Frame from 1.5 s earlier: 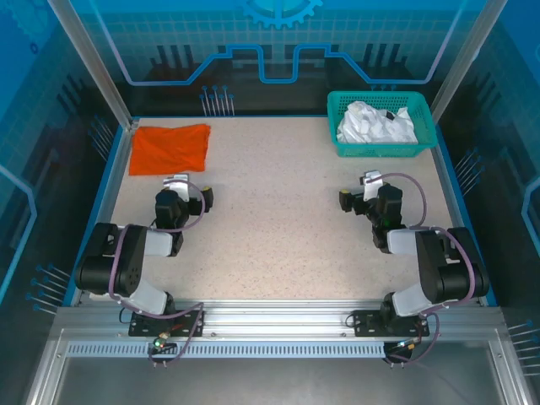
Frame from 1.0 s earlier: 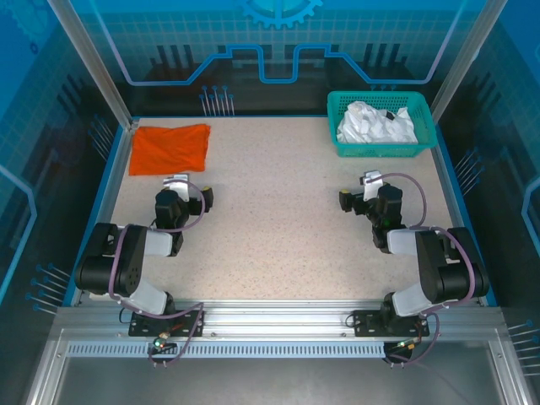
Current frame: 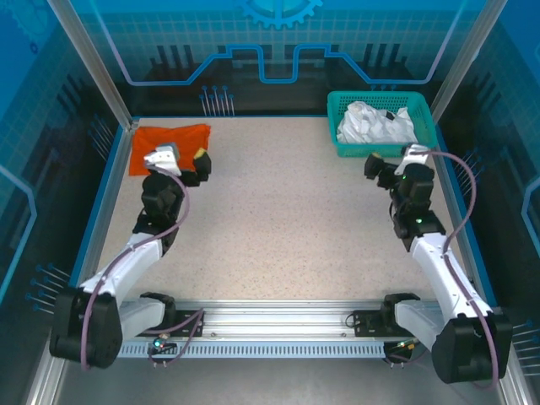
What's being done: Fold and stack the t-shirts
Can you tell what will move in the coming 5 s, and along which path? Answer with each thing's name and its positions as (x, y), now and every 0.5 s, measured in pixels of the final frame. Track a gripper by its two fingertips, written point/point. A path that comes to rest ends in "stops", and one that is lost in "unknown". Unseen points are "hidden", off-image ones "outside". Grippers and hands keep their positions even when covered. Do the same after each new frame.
white t-shirt with robot print: (376, 125) (376, 125) (376, 126) (367, 114) (347, 84) (316, 145) (295, 192) (295, 192) (295, 192) (295, 190) (280, 193)
robot's left gripper: (170, 153)/(201, 150) (179, 151)/(201, 137) (214, 161)/(237, 150) (222, 167)/(245, 156) (225, 167)/(249, 157) (201, 157)/(227, 145) (198, 175)/(222, 158) (283, 251)/(306, 243) (306, 245)/(318, 236) (298, 226)/(298, 226) (233, 197)/(233, 196)
robot's right gripper: (376, 156)/(407, 163) (385, 114)/(411, 129) (354, 129)/(376, 135) (363, 129)/(363, 129) (354, 32)/(355, 32) (315, 76)/(316, 75) (281, 171)/(307, 164) (360, 211)/(381, 221) (357, 209)/(377, 219) (356, 211)/(376, 222) (339, 208)/(358, 217)

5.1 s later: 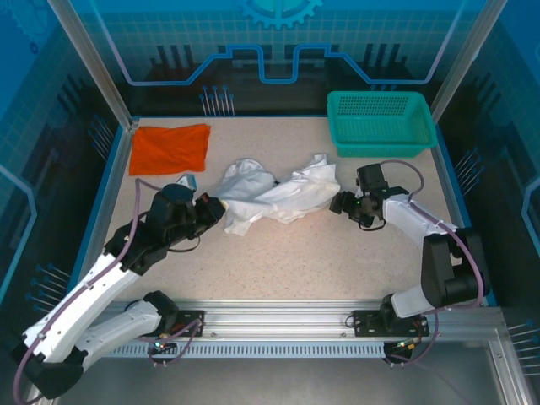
white t-shirt with robot print: (276, 194) (272, 197) (268, 199) (266, 153) (264, 130) (274, 182) (283, 214) (283, 214) (282, 214) (278, 209) (268, 197)
green plastic basket: (381, 123) (381, 123) (381, 123) (381, 123) (381, 123) (381, 123) (381, 123) (381, 123) (381, 123) (385, 123) (399, 125)
robot's left gripper: (223, 205)/(223, 205) (209, 220)/(209, 219) (208, 211)/(208, 211) (207, 86)/(207, 86) (175, 29)/(175, 29) (203, 215)/(208, 214) (203, 193)/(216, 185) (240, 167)/(264, 159) (235, 160)/(254, 157) (238, 150)/(238, 150) (227, 135)/(235, 133)
robot's right gripper: (335, 208)/(353, 217) (324, 196)/(338, 205) (322, 190)/(322, 190) (333, 88)/(333, 88) (351, 62)/(351, 62) (358, 222)/(360, 223) (371, 210)/(385, 222) (352, 201)/(368, 210) (320, 169)/(337, 176) (305, 148)/(322, 155) (332, 147)/(348, 158)

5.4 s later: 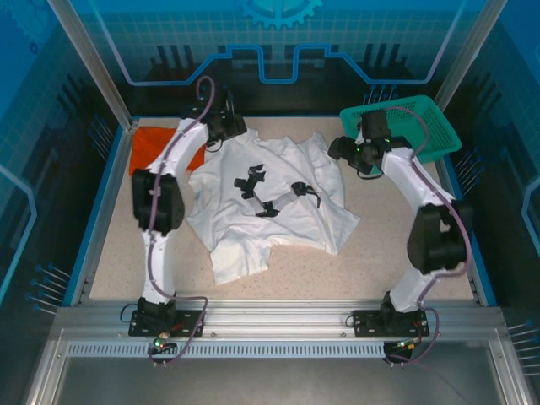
white t-shirt with robot print: (268, 197) (268, 197) (268, 197) (268, 197) (268, 197) (269, 194) (273, 186) (273, 196) (263, 130) (270, 154) (291, 214)
robot's left gripper: (218, 139)/(239, 130) (213, 231)/(230, 222) (206, 272)/(218, 266) (211, 282)/(223, 277) (218, 279)/(218, 279) (224, 241)/(224, 241) (200, 201)/(200, 201) (197, 212)/(197, 212) (206, 80)/(206, 80) (180, 150)/(181, 150) (169, 247)/(178, 239)
robot's right gripper: (333, 154)/(352, 163) (336, 191)/(353, 198) (350, 211)/(363, 217) (354, 217)/(361, 221) (356, 214)/(356, 214) (359, 198)/(359, 198) (376, 184)/(376, 184) (375, 207)/(375, 207) (354, 84)/(354, 84) (380, 155)/(380, 155) (375, 236)/(378, 239)

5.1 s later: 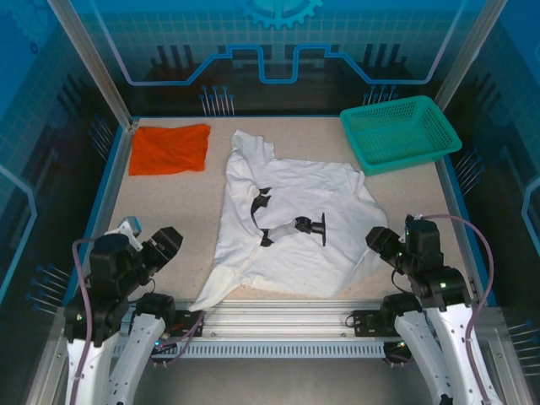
robot's left gripper: (166, 244)/(179, 232) (218, 204)/(241, 196) (254, 185)/(273, 182) (240, 190)/(259, 186) (235, 196)/(251, 190) (250, 182)/(250, 182) (245, 189)/(257, 184) (246, 192)/(257, 189) (250, 189)/(250, 189) (207, 179)/(209, 178) (167, 183)/(182, 174)
robot's right gripper: (372, 234)/(385, 244) (359, 212)/(374, 222) (328, 191)/(343, 197) (318, 179)/(332, 185) (312, 178)/(326, 184) (312, 181)/(326, 186) (312, 182)/(325, 187) (312, 180)/(326, 186) stops

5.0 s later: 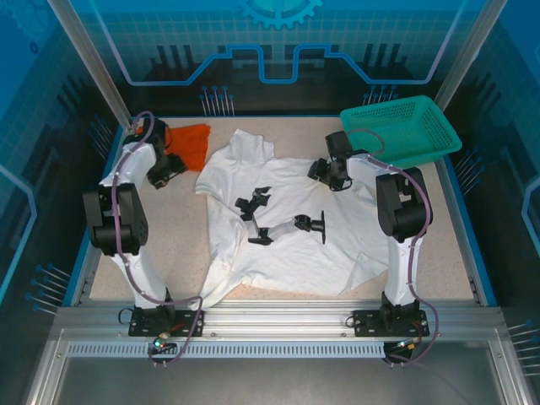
white t-shirt with robot print: (290, 223) (290, 223) (290, 223) (290, 223) (287, 222) (284, 221) (282, 215) (279, 207) (277, 199) stops
robot's left gripper: (166, 183)/(181, 174) (229, 211)/(248, 200) (233, 223)/(250, 225) (237, 223)/(237, 223) (184, 222)/(184, 222) (162, 215)/(177, 202) (235, 186)/(247, 180) (223, 160)/(235, 154) (207, 144)/(227, 135) (203, 189)/(223, 178) (212, 269)/(229, 265)
robot's right gripper: (313, 177)/(325, 183) (312, 176)/(325, 182) (312, 176)/(324, 182) (312, 176)/(324, 182) (312, 176)/(324, 182) (312, 175)/(325, 182) (311, 172)/(325, 178) (300, 150)/(313, 157) (295, 140)/(312, 149) (351, 179)/(368, 187) (351, 206)/(362, 210)

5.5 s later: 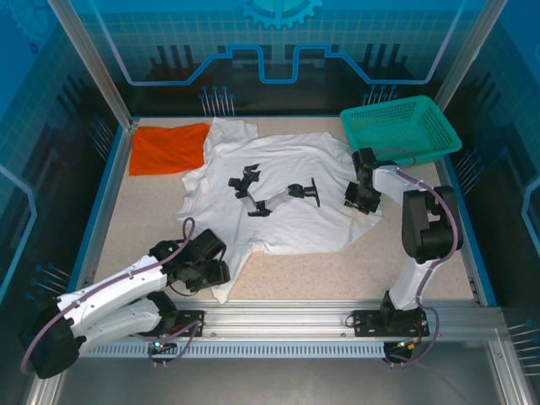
robot's left gripper: (207, 283)/(223, 278) (209, 285)/(222, 281) (211, 286)/(224, 283) (213, 292)/(226, 288) (215, 300)/(228, 297) (224, 296)/(224, 296) (218, 285)/(218, 285) (213, 280)/(213, 280) (202, 293)/(203, 293) (203, 283)/(203, 283) (211, 217)/(212, 217)
robot's right gripper: (351, 206)/(358, 210) (353, 209)/(355, 210) (351, 208)/(358, 211) (350, 209)/(358, 212) (351, 210)/(356, 212) (353, 212)/(355, 212) (356, 209)/(356, 209) (366, 222)/(367, 222) (380, 253)/(380, 254) (384, 243)/(384, 243) (384, 208)/(384, 208)

